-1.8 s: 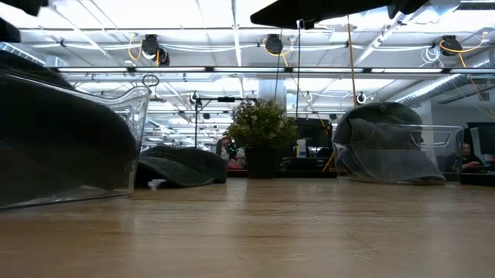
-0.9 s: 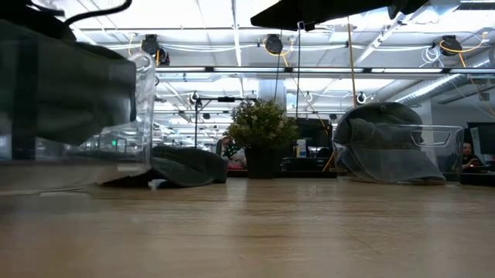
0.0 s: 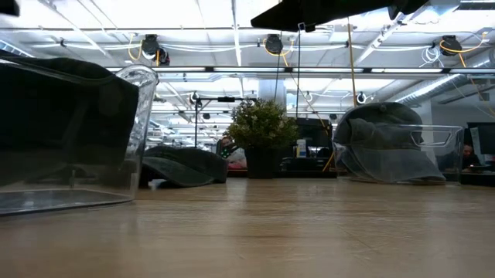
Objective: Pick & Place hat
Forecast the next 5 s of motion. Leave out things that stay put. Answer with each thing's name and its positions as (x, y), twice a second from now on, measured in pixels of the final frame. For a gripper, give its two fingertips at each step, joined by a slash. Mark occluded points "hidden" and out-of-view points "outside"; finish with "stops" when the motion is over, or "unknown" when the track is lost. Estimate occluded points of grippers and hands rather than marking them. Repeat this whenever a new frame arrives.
clear plastic bin: (70, 138) (70, 138) (71, 139) (68, 143) (50, 144) stops
dark green cap: (60, 120) (60, 120) (62, 121) (61, 130) (46, 133) (42, 136) stops
robot's left gripper: outside (91, 77)/(91, 77) (103, 108)/(103, 108) (63, 138)/(63, 138) outside outside (30, 56)/(31, 56) (91, 80)/(106, 82) (102, 128)/(123, 128) (87, 153)/(109, 153) (99, 155)/(118, 154)
robot's right gripper: (257, 23)/(258, 24) (257, 23)/(258, 24) (257, 24)/(258, 25) (257, 24)/(258, 25) (257, 24)/(258, 25) (257, 25)/(259, 26) (260, 37)/(261, 38) (274, 69)/(275, 70) stops

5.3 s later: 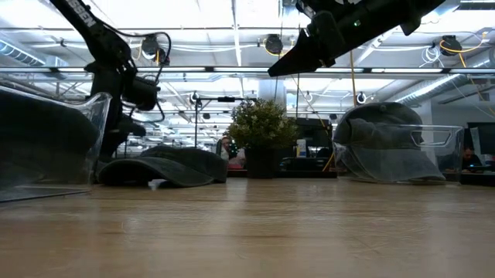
dark green cap: (94, 168) (93, 168) (76, 103) (59, 39) (45, 19) (23, 32) (24, 50) (25, 61) (26, 64) (26, 64) (24, 73)
robot's left gripper: (86, 167)/(103, 168) (94, 167)/(95, 167) (106, 110)/(106, 110) (82, 32)/(82, 32) (21, 5)/(21, 4) outside outside outside outside outside outside

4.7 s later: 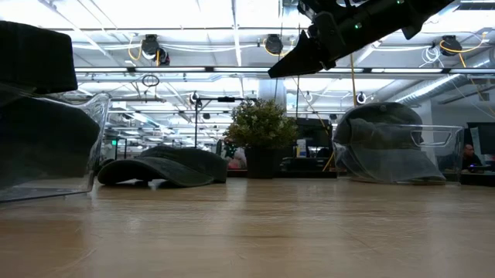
clear plastic bin: (46, 144) (43, 144) (43, 144) (43, 144) (48, 144) (54, 144) (60, 144) stops
dark green cap: (43, 139) (40, 142) (40, 142) (40, 142) (46, 146) (53, 151) (59, 155) stops
dark green cap: (26, 64) (23, 80) (25, 81) (25, 81) (31, 90) (40, 101) (47, 110) stops
robot's left gripper: outside outside outside outside outside outside outside (6, 138)/(7, 138) (2, 108)/(3, 108) (99, 52)/(99, 51) (153, 103)/(168, 98)

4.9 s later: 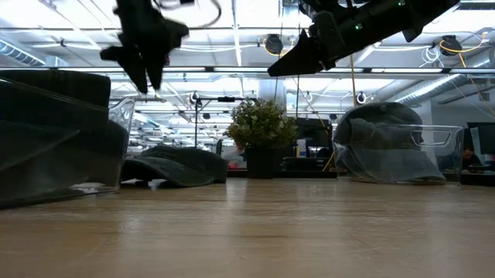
dark green cap: (166, 168) (166, 168) (166, 168) (166, 168) (166, 168) (179, 137) (110, 28) (47, 2) (35, 4) (40, 24) (44, 41)
robot's left gripper: (149, 93)/(160, 89) (178, 143)/(197, 135) (162, 152)/(183, 149) (159, 170)/(181, 169) (168, 169)/(173, 168) (181, 119)/(181, 119) (131, 16)/(131, 15) outside outside outside outside

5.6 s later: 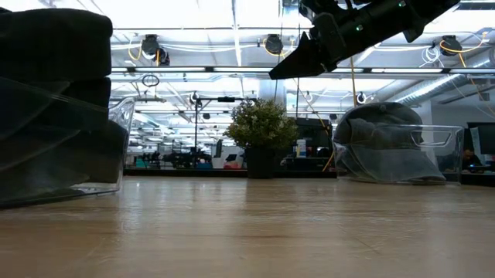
dark green cap: (48, 59) (45, 62) (45, 62) (46, 72) (49, 86) stops
robot's left gripper: outside outside outside outside outside outside outside (99, 35)/(98, 30) (91, 36)/(87, 31) (88, 44)/(83, 39) (88, 47)/(83, 42)
robot's right gripper: (274, 73)/(275, 74) (274, 72)/(275, 73) (274, 71)/(275, 72) (274, 72)/(275, 73) (274, 71)/(275, 73) (274, 72)/(275, 73) (284, 40)/(284, 43) (317, 56)/(317, 59) (344, 41)/(342, 46) (383, 44)/(379, 49) (388, 60)/(384, 65)

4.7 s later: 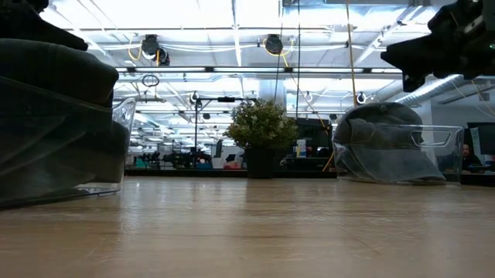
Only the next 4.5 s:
robot's left gripper: (89, 45)/(85, 41) (88, 48)/(84, 44) (89, 49)/(85, 45) (88, 49)/(84, 45) (96, 40)/(93, 35) (78, 28)/(69, 22) (116, 69)/(112, 66) (121, 79)/(117, 76) stops
robot's right gripper: (388, 44)/(385, 49) (388, 61)/(384, 65) (388, 80)/(384, 83) (388, 77)/(384, 81) (387, 77)/(384, 81) (388, 77)/(384, 81) (387, 75)/(384, 79) (391, 71)/(387, 75) (396, 47)/(391, 52) (396, 47)/(391, 52)

